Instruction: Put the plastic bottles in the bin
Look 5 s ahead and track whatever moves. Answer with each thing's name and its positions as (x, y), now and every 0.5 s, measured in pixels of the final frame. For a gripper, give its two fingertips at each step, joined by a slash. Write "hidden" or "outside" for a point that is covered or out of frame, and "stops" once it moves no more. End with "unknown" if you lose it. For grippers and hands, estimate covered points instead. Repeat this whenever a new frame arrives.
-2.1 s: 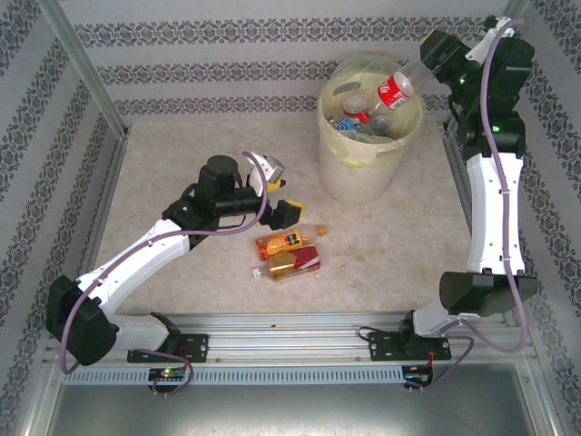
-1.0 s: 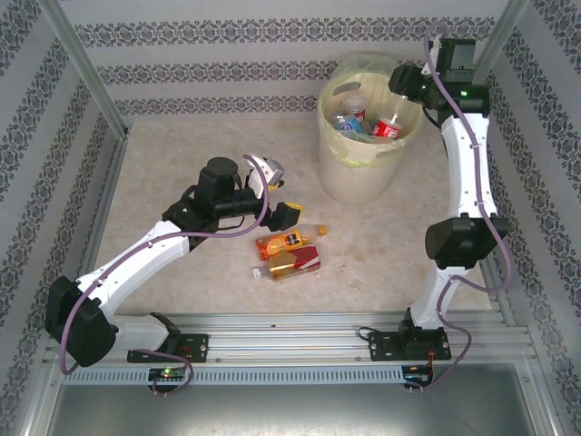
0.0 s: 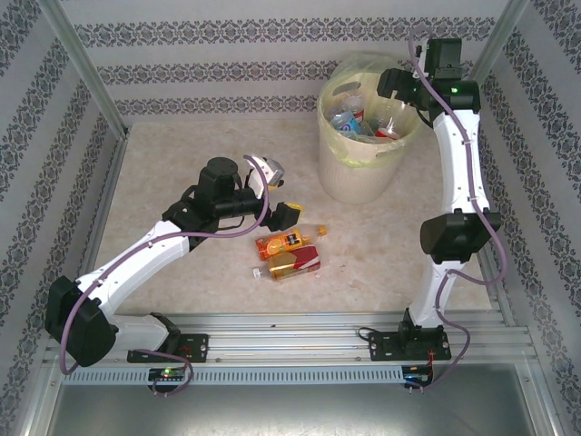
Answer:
tea bottle with red and gold label: (289, 263) (289, 263) (289, 263) (289, 263) (289, 264) (290, 266) (296, 262) (310, 248) (323, 234) (329, 225) (330, 219)
robot's left gripper: (284, 183)/(303, 208) (283, 183)/(302, 208) (273, 194)/(295, 216) (280, 235)/(295, 256) (279, 253)/(293, 275) (278, 256)/(289, 277) (280, 264)/(291, 285) (290, 266)/(299, 280) (312, 238)/(322, 250) (318, 230)/(329, 242) (317, 226)/(333, 244)
robot's right gripper: (388, 85)/(420, 94) (406, 88)/(444, 97) (364, 162)/(395, 166) (351, 206)/(377, 208) (355, 214)/(381, 215) (355, 216)/(382, 217) (355, 217)/(381, 218) (356, 218)/(382, 224) (352, 208)/(373, 218) (335, 202)/(351, 212) (335, 199)/(346, 207)

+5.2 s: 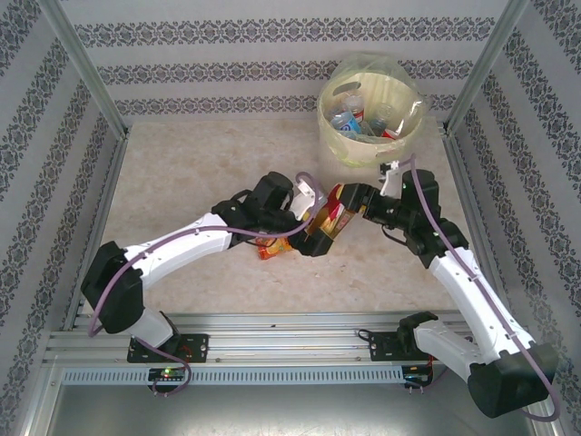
clear cola bottle with red label: (399, 128) (399, 128) (399, 128) (399, 128) (397, 128) (393, 123) (389, 116) (389, 119) (389, 123) (385, 122) (382, 121)
tea bottle with red and gold label: (330, 217) (364, 153) (390, 90) (385, 83) (376, 86) (373, 99) (374, 120) stops
robot's left gripper: (315, 222)/(332, 243) (300, 196)/(317, 220) (297, 196)/(315, 220) (293, 195)/(314, 217) stops
robot's right gripper: (338, 192)/(350, 199) (371, 131)/(390, 133) (401, 67)/(423, 74) (393, 58)/(414, 67) (381, 62)/(400, 71) (377, 61)/(397, 72) (388, 58)/(414, 72) (373, 58)/(397, 69) (392, 56)/(422, 67) (407, 75)/(439, 87) (392, 80)/(418, 90)

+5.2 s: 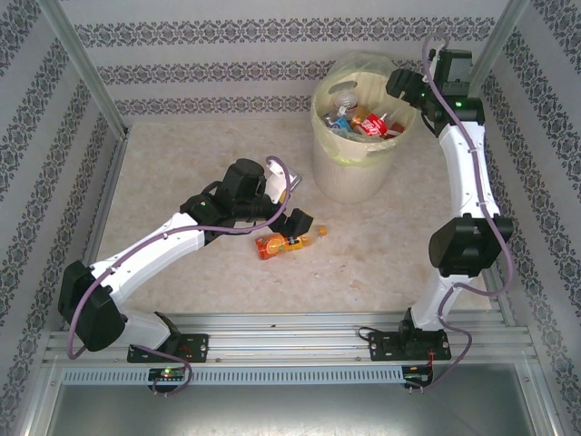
orange drink bottle: (289, 241) (289, 241) (289, 241) (291, 248) (293, 248) (295, 248) (309, 223) (316, 216) (319, 208) (338, 158) (363, 110)
robot's left gripper: (290, 197)/(312, 218) (281, 211)/(301, 235) (283, 226)/(297, 247) (281, 237)/(292, 255) (284, 242)/(294, 257) (285, 248)/(294, 261) (305, 226)/(314, 236) (315, 224)/(323, 233) (311, 214)/(325, 232) (294, 193)/(311, 218) (289, 187)/(308, 213)
robot's right gripper: (396, 81)/(424, 93) (397, 95)/(429, 107) (370, 152)/(395, 159) (372, 173)/(397, 177) (373, 181)/(396, 187) (372, 185)/(394, 193) (353, 201)/(371, 208) (320, 198)/(338, 202) (320, 187)/(331, 190) (341, 138)/(356, 141) (384, 79)/(401, 87)

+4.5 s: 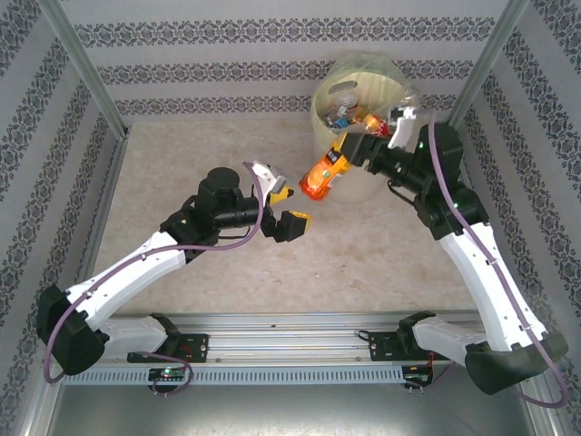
orange drink bottle: (338, 158) (363, 110) (373, 83) (363, 86) (363, 89) (370, 95) (374, 99) stops
robot's left gripper: (294, 193)/(311, 217) (289, 187)/(308, 213) (288, 186)/(307, 213) (287, 185)/(307, 212) (288, 186)/(308, 213) (288, 186)/(308, 213) (288, 186)/(308, 213) (278, 179)/(302, 206) (240, 194)/(270, 213) (183, 211)/(218, 215) (161, 213)/(196, 211)
robot's right gripper: (342, 137)/(357, 140) (384, 78)/(401, 86) (380, 54)/(396, 63) (364, 62)/(384, 74) (367, 53)/(394, 65) (386, 56)/(417, 67) (386, 72)/(420, 80) (367, 148)/(403, 144) (367, 194)/(401, 189) (374, 202)/(407, 202) (382, 206)/(413, 209)

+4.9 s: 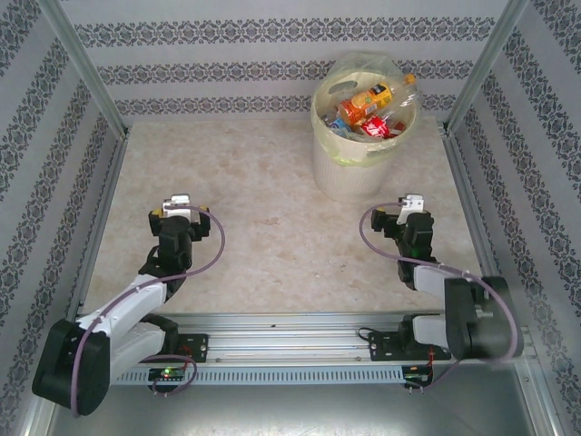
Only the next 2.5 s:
robot's left gripper: (163, 210)/(198, 208) (161, 212)/(195, 210) (170, 211)/(202, 211) (167, 204)/(199, 202) (172, 201)/(203, 202) (172, 201)/(203, 202)
robot's right gripper: (381, 207)/(412, 210) (382, 200)/(412, 203) (381, 196)/(412, 199) stops

